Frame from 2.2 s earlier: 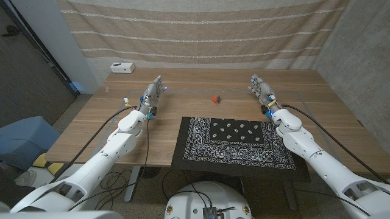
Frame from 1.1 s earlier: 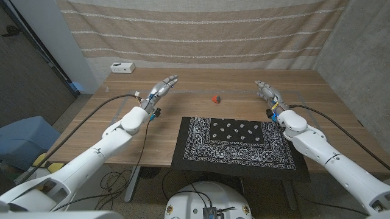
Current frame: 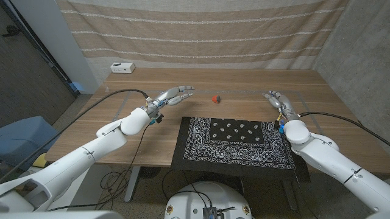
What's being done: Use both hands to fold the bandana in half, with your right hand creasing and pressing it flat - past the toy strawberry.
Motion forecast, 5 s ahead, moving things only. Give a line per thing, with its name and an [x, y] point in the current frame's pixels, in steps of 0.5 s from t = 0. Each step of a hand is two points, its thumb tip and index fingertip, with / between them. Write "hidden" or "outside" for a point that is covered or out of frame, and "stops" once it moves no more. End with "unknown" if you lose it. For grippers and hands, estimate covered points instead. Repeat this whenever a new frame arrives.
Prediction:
black paisley bandana: [239, 147] [239, 147] [239, 147] [239, 147] [239, 147] [239, 147] [240, 146] [240, 144] [241, 141] [243, 138] [243, 133]
left robot hand: [193, 94]/[194, 89] [198, 101]/[200, 96] [202, 109]/[205, 104] [204, 115]/[208, 111] [204, 119]/[208, 115] [203, 121]/[206, 118] [201, 124]/[203, 121] stops
right robot hand: [264, 96]/[269, 92] [271, 103]/[276, 99] [276, 110]/[283, 106] [279, 117]/[288, 113] [279, 122]/[289, 118] [278, 128]/[287, 123] [278, 129]/[285, 126] [277, 129]/[282, 126] [275, 123]/[280, 119] [272, 115]/[277, 109] [263, 103]/[268, 99]

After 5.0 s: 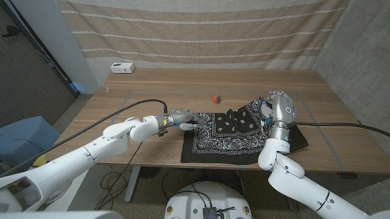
black paisley bandana: [243, 133] [239, 131] [236, 130] [233, 129] [231, 129] [226, 129] [220, 130] [216, 132] [213, 134] [213, 136] [212, 138]
left robot hand: [201, 126]/[203, 122] [201, 126]/[203, 122] [201, 127]/[203, 123] [202, 128]/[203, 124] [201, 129]/[203, 125] [201, 129]/[203, 125] [201, 129]/[203, 125] [200, 128]/[201, 123] [196, 124]/[197, 119] [189, 102]/[190, 100] [177, 86]/[181, 80]
right robot hand: [263, 103]/[268, 99] [254, 100]/[258, 94] [254, 96]/[258, 91] [256, 92]/[260, 88] [252, 92]/[256, 87] [237, 91]/[241, 87] [222, 92]/[225, 87] [211, 96]/[214, 90] [204, 100]/[207, 96] [200, 103]/[204, 99] [195, 107]/[196, 99]

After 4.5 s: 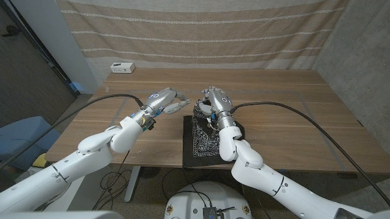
left robot hand: [189, 102]/[190, 100] [177, 86]/[181, 80] [170, 75]/[174, 68] [168, 75]/[173, 68] [170, 80]/[173, 72] [168, 86]/[169, 80] [163, 91]/[163, 87] stops
right robot hand: [200, 103]/[204, 99] [195, 107]/[196, 99] [191, 107]/[191, 99] [194, 101]/[194, 96] [209, 96]/[209, 90] [216, 101]/[220, 94] [220, 105]/[225, 99] [221, 111]/[225, 104] [221, 114]/[225, 109] stops

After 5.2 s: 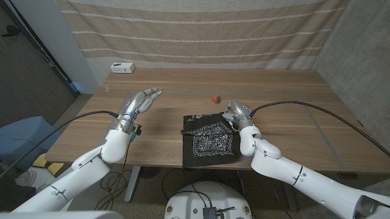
left robot hand: [161, 91]/[161, 89] [163, 90]/[163, 87] [165, 88]/[167, 85] [168, 85]/[169, 82] [170, 83]/[172, 79] [172, 81]/[174, 77] [174, 79]/[176, 75] [173, 77]/[175, 74] [168, 76]/[170, 74] [159, 80]/[161, 77] [156, 82]/[158, 80]
right robot hand: [223, 114]/[225, 111] [219, 110]/[222, 106] [215, 109]/[218, 106] [208, 114]/[208, 104] [202, 125]/[199, 112] [195, 138]/[192, 124] [194, 149]/[194, 137] [192, 147]/[197, 146] [203, 131]/[208, 129] [210, 115]/[210, 111] [212, 109]/[212, 106]

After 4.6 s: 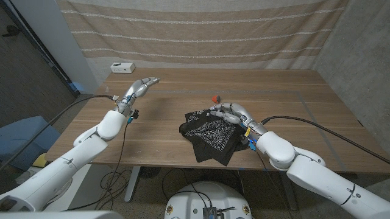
right robot hand: [211, 112]/[210, 108] [212, 109]/[213, 105] [213, 106]/[216, 102] [218, 106]/[224, 104] [229, 109]/[239, 114] [231, 115]/[241, 118] [232, 120]/[241, 121] [236, 122]/[243, 123] [236, 117]/[245, 113] [225, 124]/[233, 123] [227, 128]/[234, 122]

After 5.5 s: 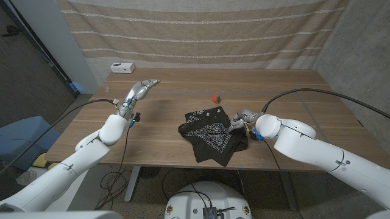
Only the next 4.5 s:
black paisley bandana: [213, 136] [216, 137] [207, 143] [205, 144] [201, 144] [202, 148] stops
left robot hand: [157, 83]/[160, 81] [158, 83]/[161, 81] [160, 83]/[163, 81] [164, 84]/[168, 84] [173, 86]/[177, 93] [190, 88]/[196, 97] [193, 86]/[201, 95] [188, 81]/[198, 87] [176, 77]/[187, 79] [165, 77]/[175, 78]
right robot hand: [229, 131]/[234, 120] [234, 129]/[236, 121] [222, 135]/[222, 125] [213, 125]/[210, 111] [197, 129]/[193, 111] [190, 139]/[193, 125] [190, 128]/[199, 124] [207, 120]/[217, 117] [216, 109]/[220, 107] [220, 97]/[222, 94]

